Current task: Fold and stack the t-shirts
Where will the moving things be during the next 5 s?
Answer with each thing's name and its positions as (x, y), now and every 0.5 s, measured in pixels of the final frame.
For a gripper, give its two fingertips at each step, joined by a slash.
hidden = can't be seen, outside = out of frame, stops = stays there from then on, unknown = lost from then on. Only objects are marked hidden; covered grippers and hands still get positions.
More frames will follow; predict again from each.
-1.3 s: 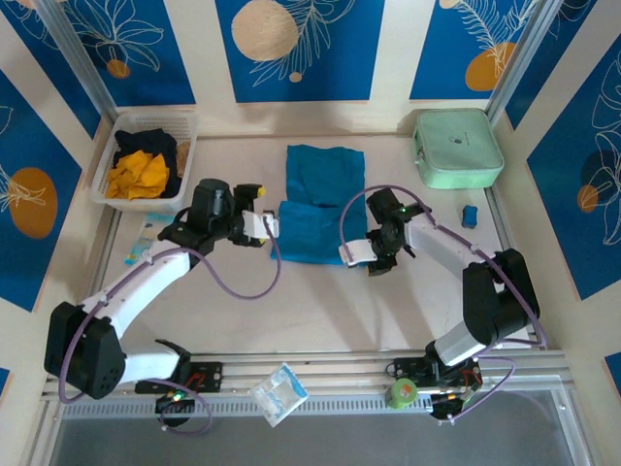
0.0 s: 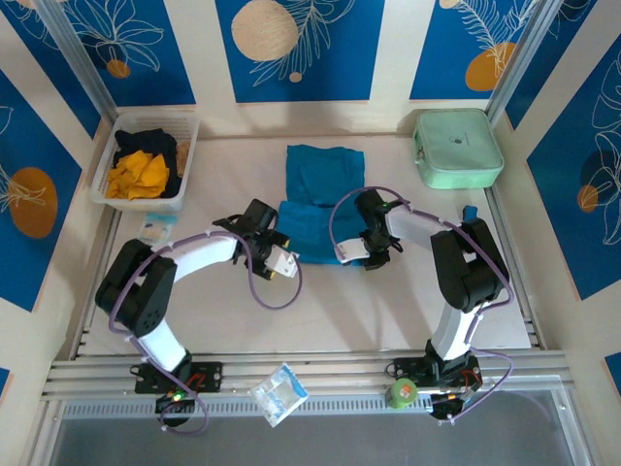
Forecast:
teal t-shirt: (323, 206) (323, 206) (323, 206) (324, 207) (328, 212) (332, 217) (326, 234) (321, 234) (321, 225) (321, 221) (320, 219)
robot's left gripper: (285, 248)/(274, 271) (281, 250)/(272, 265) (278, 252)/(270, 264) (279, 257)/(275, 262) (275, 257)/(275, 258) (274, 248)/(274, 248) (268, 266)/(268, 267) (267, 234)/(267, 234) (285, 187)/(285, 188) (282, 181)/(282, 190) (266, 136)/(280, 159)
robot's right gripper: (369, 266)/(366, 258) (368, 265)/(366, 259) (367, 264)/(365, 259) (365, 263)/(363, 258) (364, 261)/(364, 261) (368, 266)/(368, 266) (370, 290)/(370, 290) (372, 251)/(372, 251) (372, 210)/(372, 210) (367, 205)/(370, 196) (369, 177)/(383, 170)

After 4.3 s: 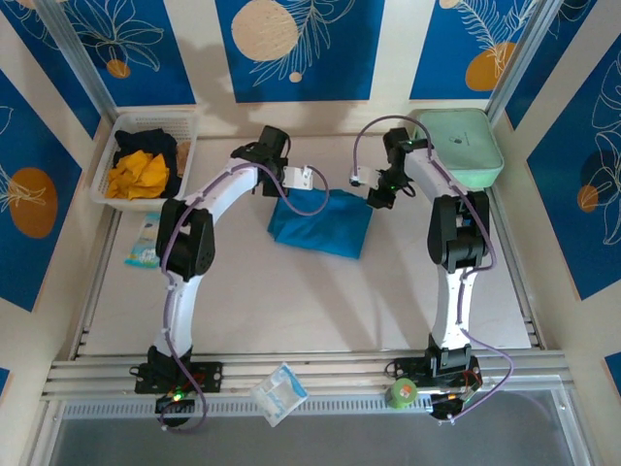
teal t-shirt: (321, 221) (320, 220) (319, 218) (319, 218) (319, 218) (317, 208) (314, 191) (312, 174) (310, 167) stops
robot's left gripper: (286, 184)/(286, 184) (277, 160)/(284, 182) (236, 111)/(266, 130) (255, 208)/(276, 213) (269, 219)/(284, 221) (281, 212)/(286, 213) (282, 180)/(284, 180) (271, 169)/(283, 172) (262, 144)/(288, 152) (234, 120)/(269, 129) (192, 189)/(230, 195)
robot's right gripper: (370, 205)/(371, 203) (365, 195)/(374, 184) (384, 168)/(401, 171) (353, 221)/(369, 226) (354, 231)/(366, 235) (354, 219)/(354, 219) (351, 182)/(351, 182) (347, 174)/(353, 177) (349, 156)/(374, 167) (369, 153)/(399, 163) (389, 211)/(421, 210)

